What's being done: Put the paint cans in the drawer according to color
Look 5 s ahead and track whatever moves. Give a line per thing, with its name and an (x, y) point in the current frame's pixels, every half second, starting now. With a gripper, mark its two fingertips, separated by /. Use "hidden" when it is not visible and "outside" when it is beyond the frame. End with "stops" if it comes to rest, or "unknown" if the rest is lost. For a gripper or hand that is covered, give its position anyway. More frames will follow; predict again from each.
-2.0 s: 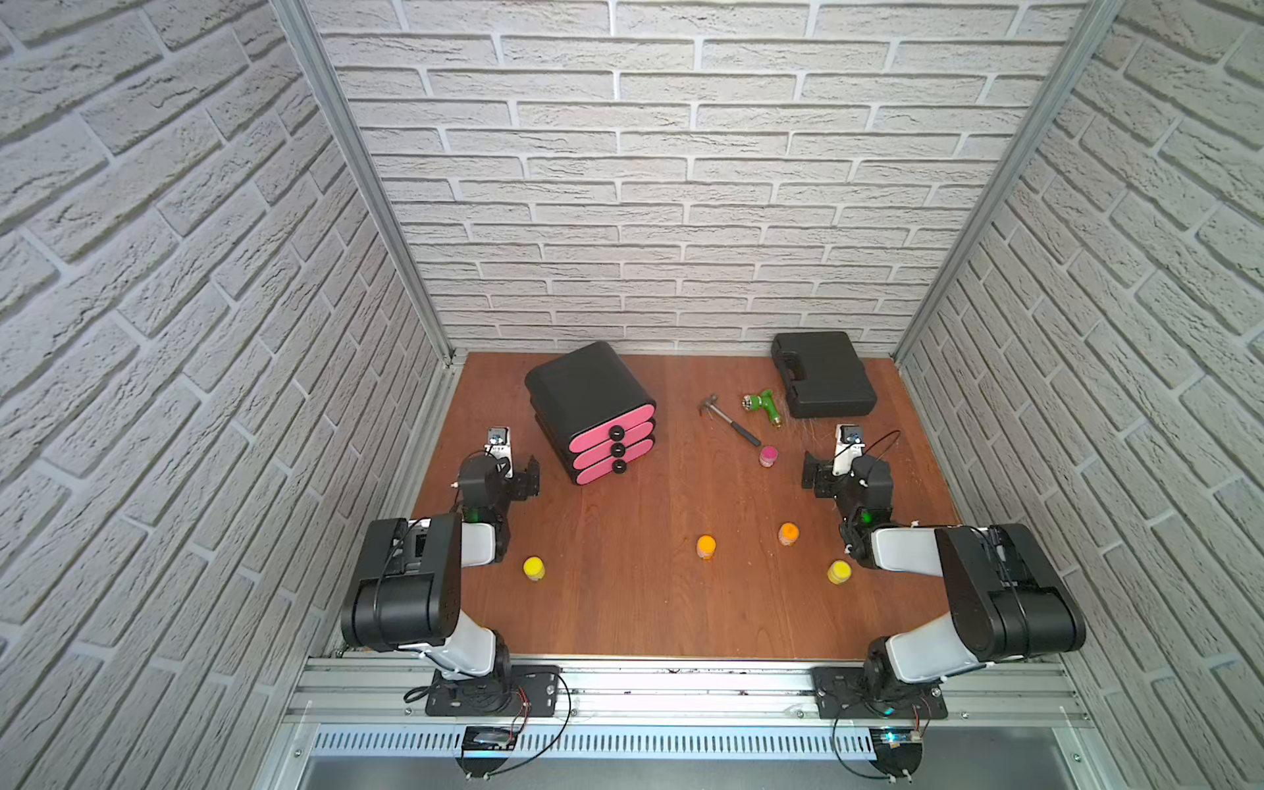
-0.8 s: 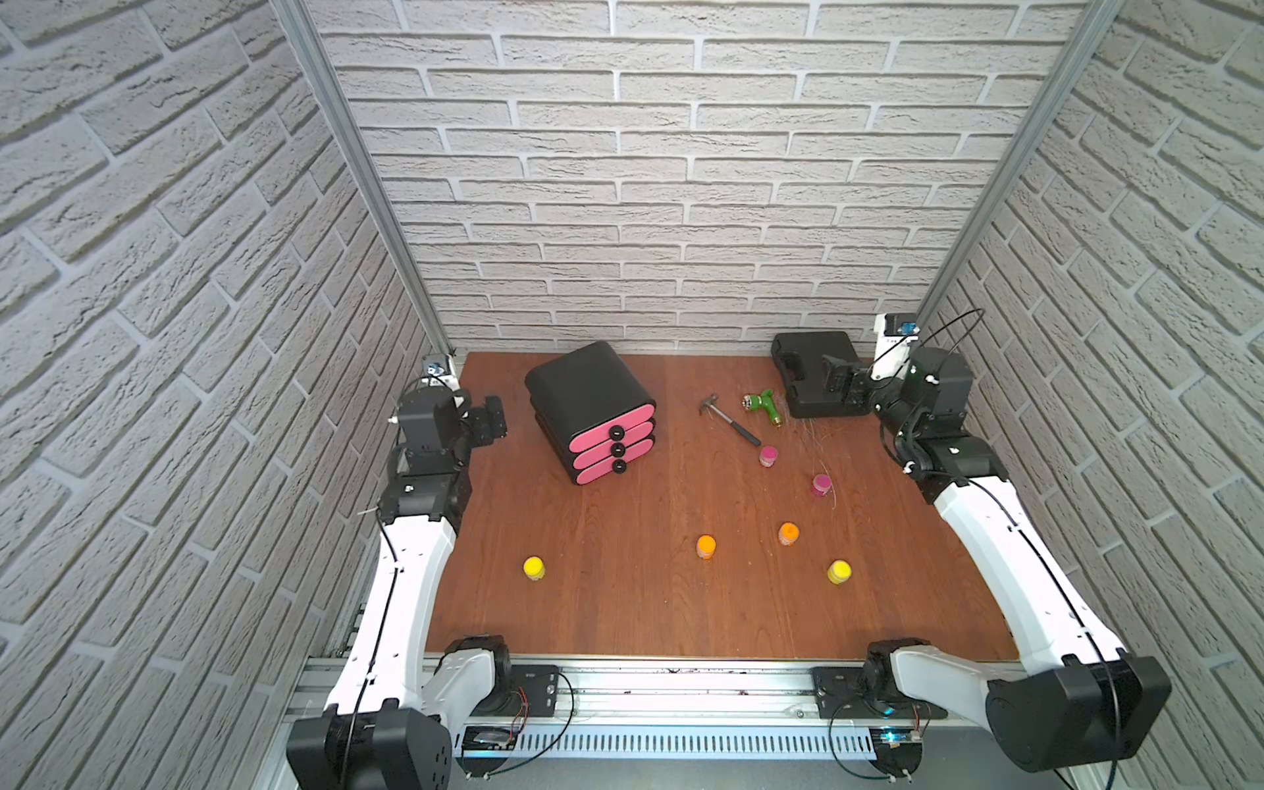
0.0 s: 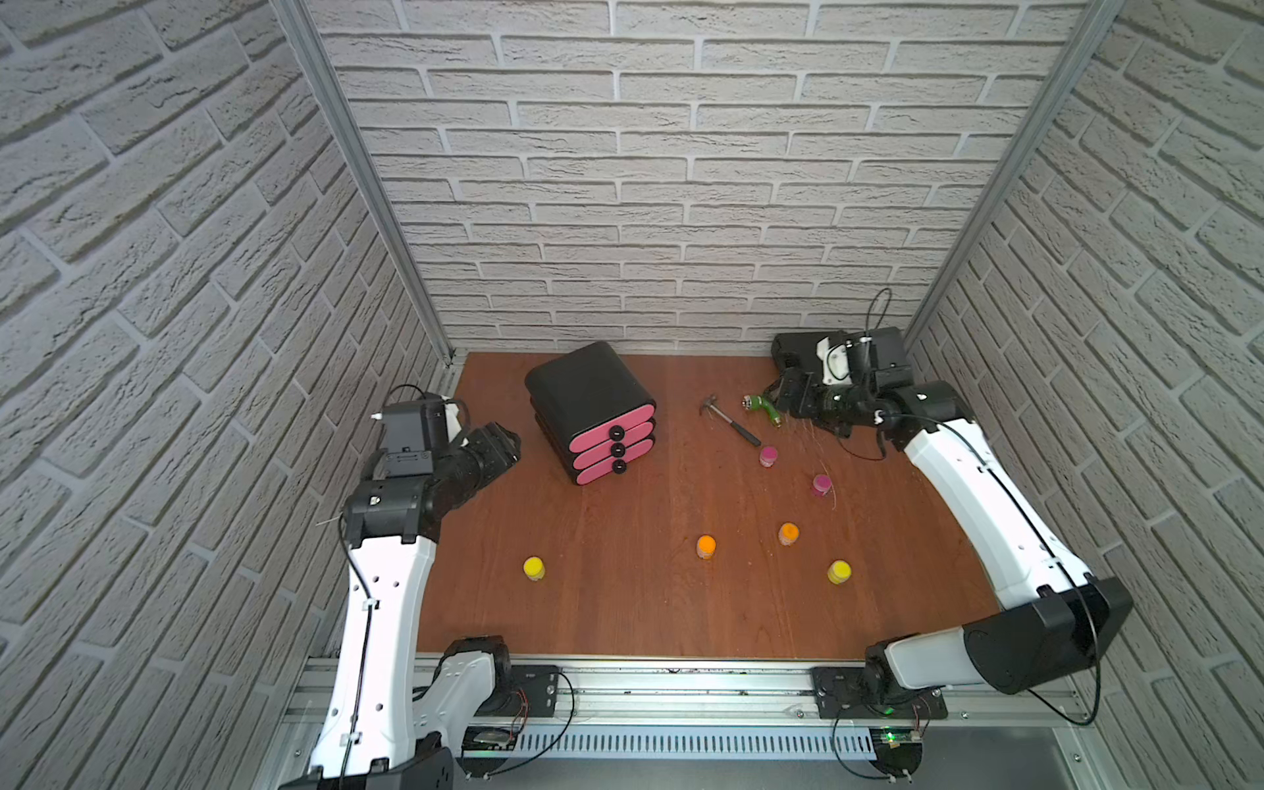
black drawer cabinet: (591, 411) (591, 411) (591, 411) (596, 416) (626, 430) stops
pink drawer: (612, 427) (612, 427) (612, 427) (613, 433) (629, 455) (630, 456) (630, 456) (630, 456) (630, 456) (630, 466) (630, 473)
pink drawer: (614, 444) (614, 444) (614, 445) (615, 450) (629, 471) (630, 472) (630, 472) (630, 472) (630, 472) hidden hidden
robot's left gripper: (489, 461)/(519, 438) (525, 463)/(547, 438) (528, 423)/(552, 397) (545, 417)/(567, 399) (575, 424)/(601, 408) (550, 429)/(575, 415) (587, 425)/(595, 419) (597, 426)/(605, 421) stops
robot's right gripper: (764, 394)/(806, 412) (652, 402)/(688, 408) (613, 385)/(650, 391) (609, 397)/(642, 403) (640, 426)/(679, 429) (673, 427)/(722, 436) (630, 476)/(659, 476) (613, 472)/(643, 472) (615, 469)/(635, 469) (618, 490)/(635, 491) (616, 507)/(641, 508)

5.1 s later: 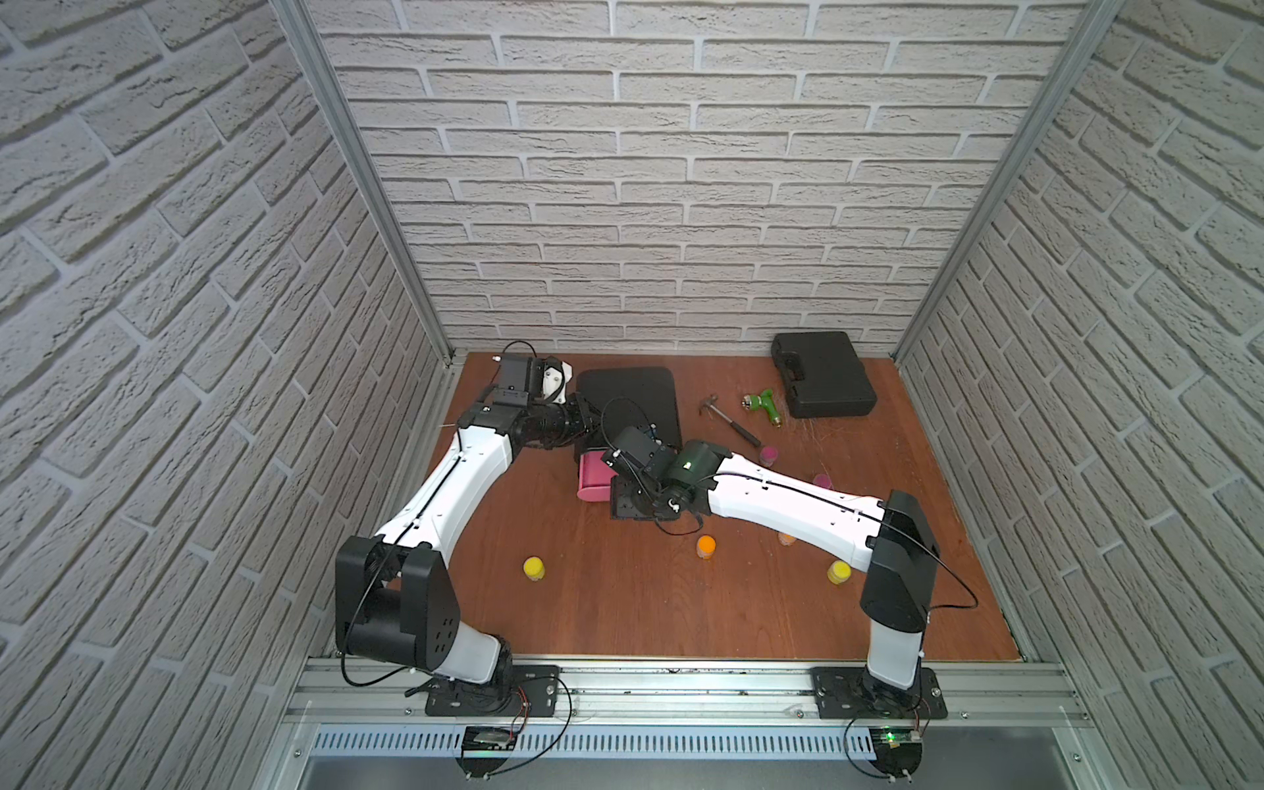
yellow paint can: (533, 569) (533, 569) (533, 569) (533, 569) (533, 569) (534, 569) (533, 555) (526, 520) (551, 469) (589, 459) (602, 460)
robot's left gripper: (595, 424)/(606, 419) (572, 424)/(599, 409) (499, 506)/(533, 487) (518, 570)/(541, 553) (523, 573)/(548, 555) (525, 577)/(547, 562) (525, 574)/(541, 563) (516, 530)/(535, 520) (536, 465)/(556, 461) (584, 454)/(604, 454) (595, 456)/(614, 457)
robot's right gripper: (612, 504)/(646, 505) (664, 475)/(720, 481) (727, 482)/(787, 488) (747, 499)/(807, 505) stops

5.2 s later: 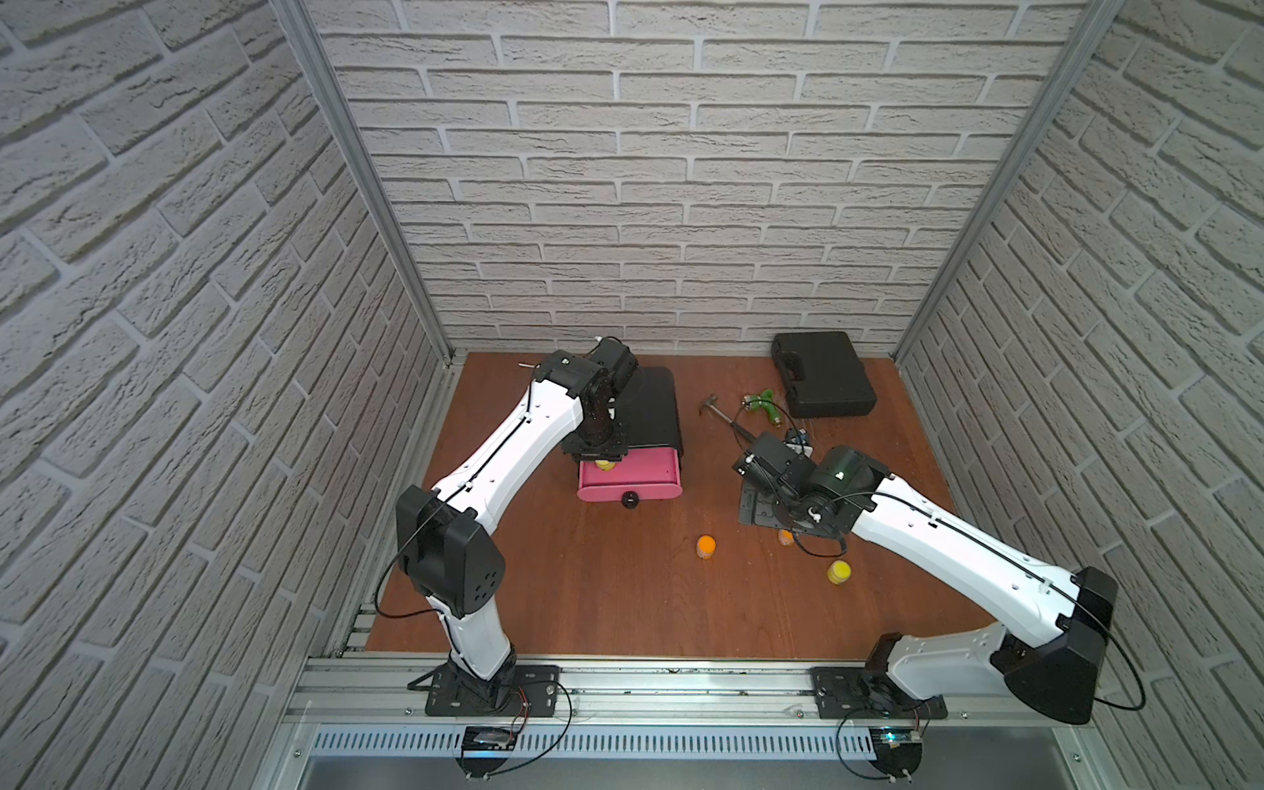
yellow paint can: (839, 573) (839, 573) (839, 573) (839, 573) (838, 573) (838, 563) hidden hidden hidden hidden (646, 472)
robot's left gripper: (597, 457)/(616, 458) (599, 457)/(623, 458) (581, 434)/(615, 429) (536, 463)/(587, 445) (522, 467)/(573, 449) (516, 467)/(568, 448) (519, 483)/(560, 463) (542, 490)/(570, 470) (555, 490)/(578, 470) (561, 489)/(581, 470) (565, 494)/(584, 476)
robot's right gripper: (750, 505)/(808, 514) (751, 504)/(808, 515) (785, 511)/(841, 531) (826, 552)/(857, 574) (825, 558)/(853, 579) (830, 570)/(846, 583) (816, 510)/(834, 519) (710, 449)/(730, 449) (649, 466)/(668, 461) (637, 475)/(655, 471) (631, 477)/(657, 471)

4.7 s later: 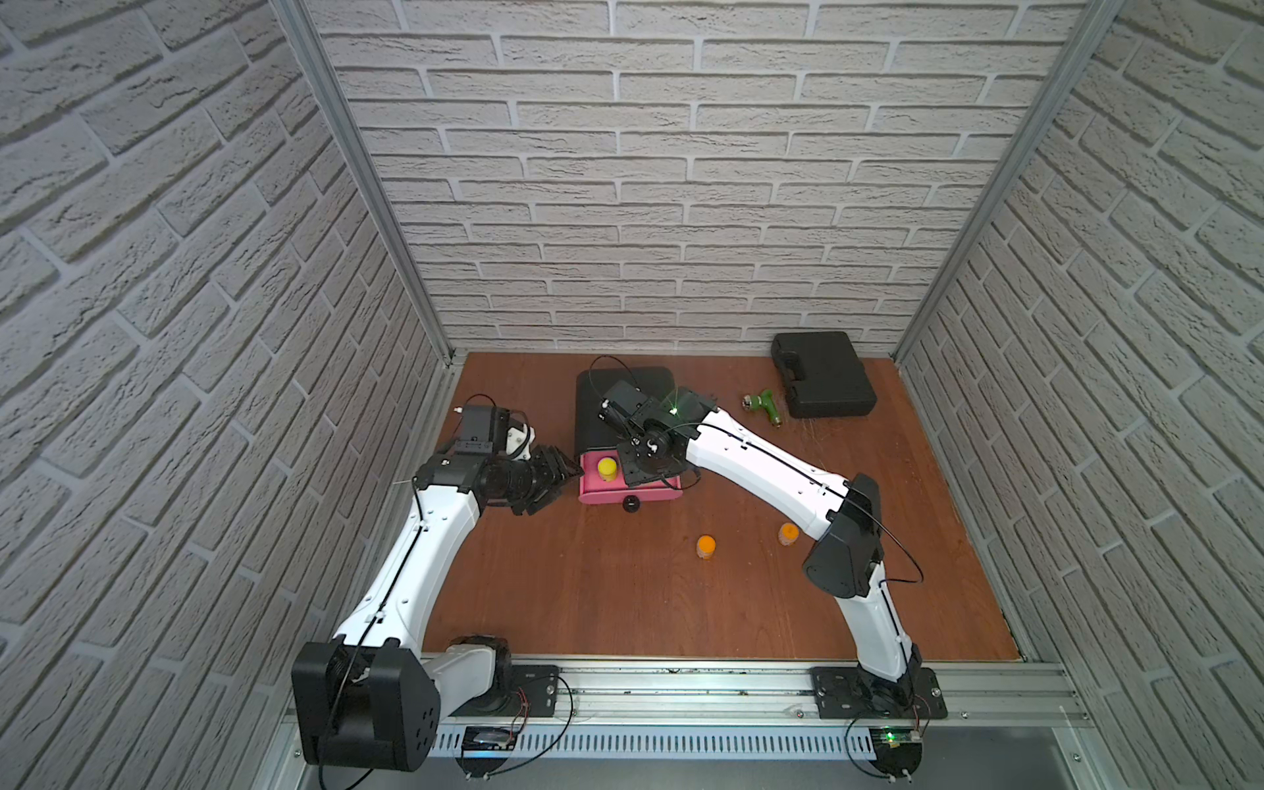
robot's left gripper: (563, 490)/(583, 472) (564, 478)/(579, 464) (588, 428)/(596, 421) (600, 418)/(607, 413) (603, 419)/(611, 414) stops
robot's right gripper: (632, 473)/(657, 467) (649, 491)/(675, 484) (636, 542)/(658, 529) (632, 526)/(654, 513) (630, 503)/(652, 492) (622, 477)/(644, 468) (623, 471)/(647, 463) (631, 490)/(664, 484) (608, 485)/(647, 479) (603, 488)/(642, 479) (612, 484)/(638, 477)

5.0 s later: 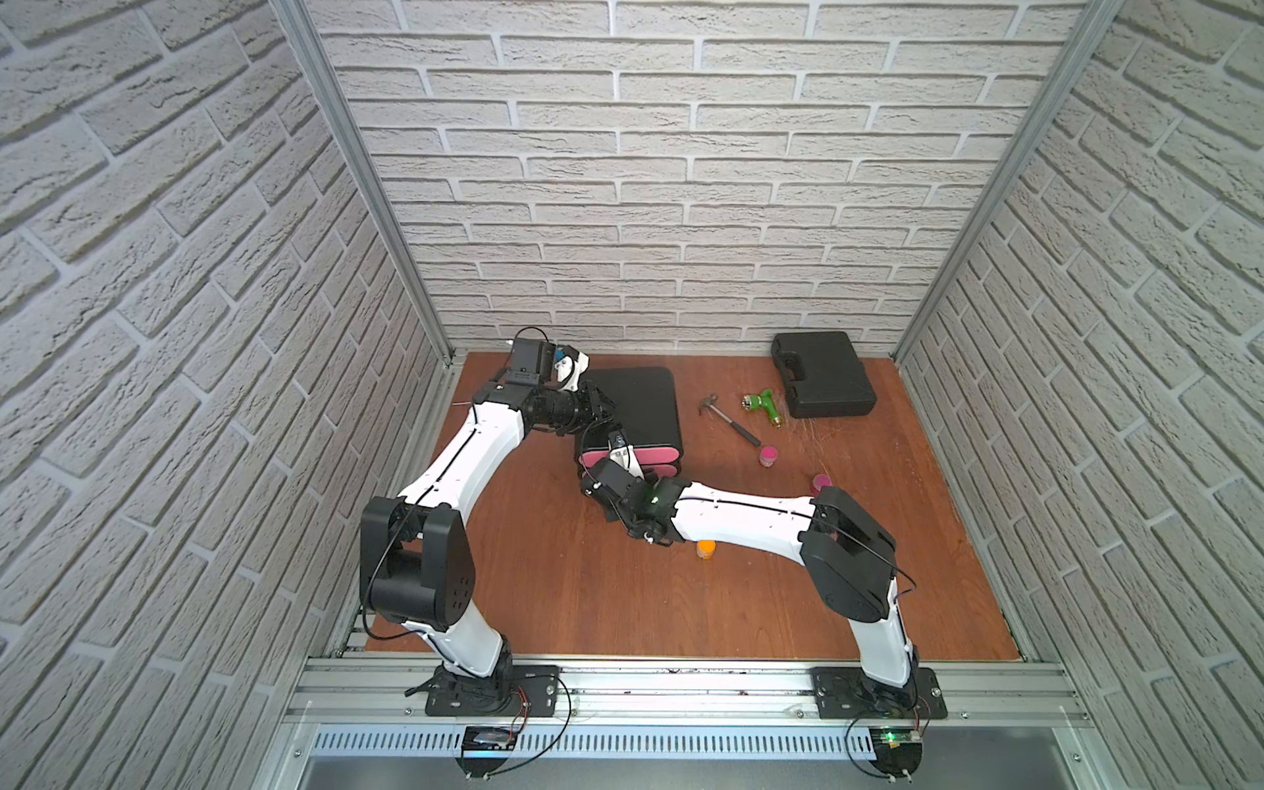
robot's left gripper: (611, 419)/(620, 414) (610, 418)/(619, 413) (611, 416)/(620, 412) (613, 415)/(622, 411) (613, 413)/(622, 408) (602, 420)/(617, 411) (551, 443)/(582, 425) (547, 467)/(576, 451) stops
robot's right gripper: (611, 484)/(638, 477) (620, 484)/(636, 479) (621, 497)/(637, 491) (623, 511)/(639, 505) (613, 520)/(648, 507) (670, 504)/(718, 493) (768, 502)/(800, 505) (775, 521)/(807, 528) (775, 532)/(804, 538) (779, 532)/(796, 536) (739, 478)/(757, 479)

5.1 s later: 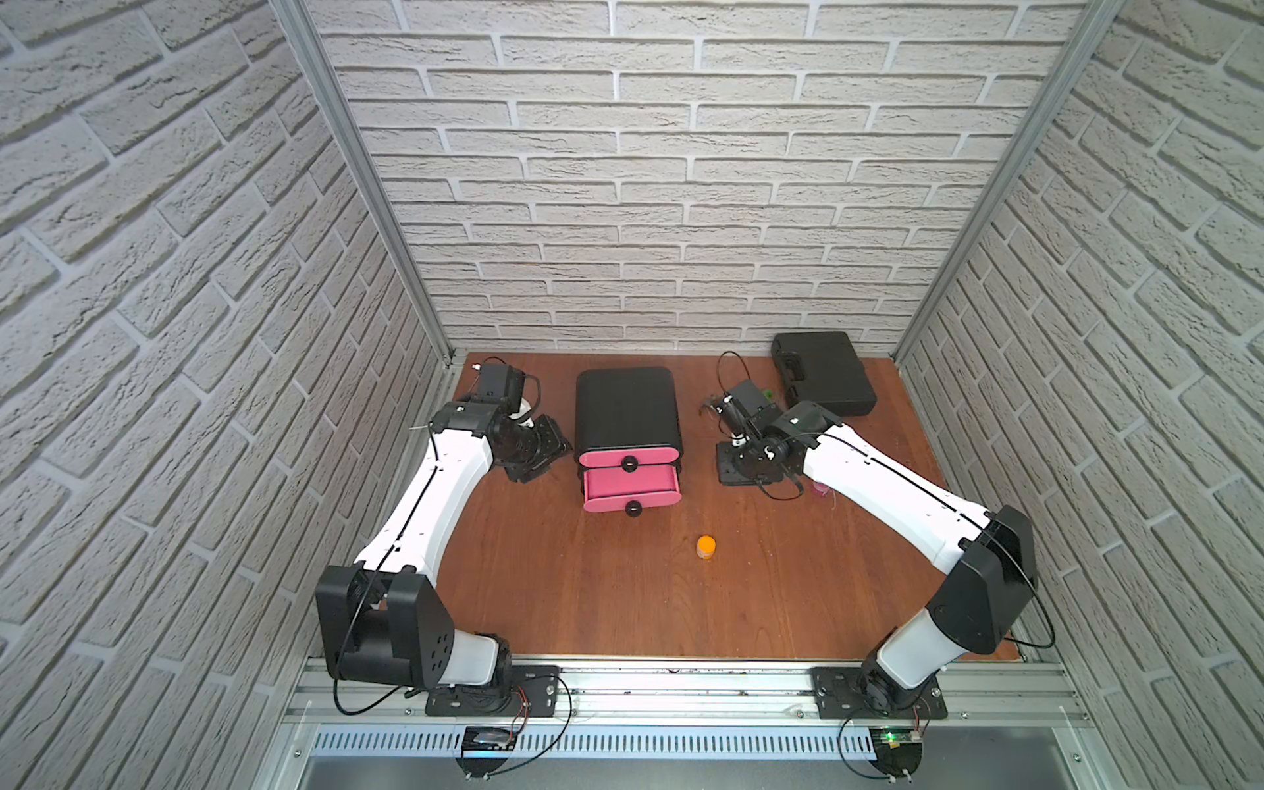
robot's left gripper: (550, 465)/(572, 448) (548, 462)/(568, 444) (546, 461)/(565, 443) (544, 467)/(565, 449) (590, 470)/(612, 467) (677, 489)/(701, 501) (696, 514)/(719, 527) (702, 534)/(725, 549) (699, 542)/(715, 554) (699, 525)/(715, 535) (629, 483)/(648, 488)
robot's right gripper: (723, 473)/(740, 473) (663, 484)/(680, 479) (649, 483)/(666, 477) (641, 486)/(669, 476) (690, 485)/(727, 477) (754, 513)/(804, 521) (799, 518)/(850, 539) (808, 521)/(859, 545) (811, 519)/(861, 544) (805, 518)/(854, 542) (789, 519)/(837, 539)

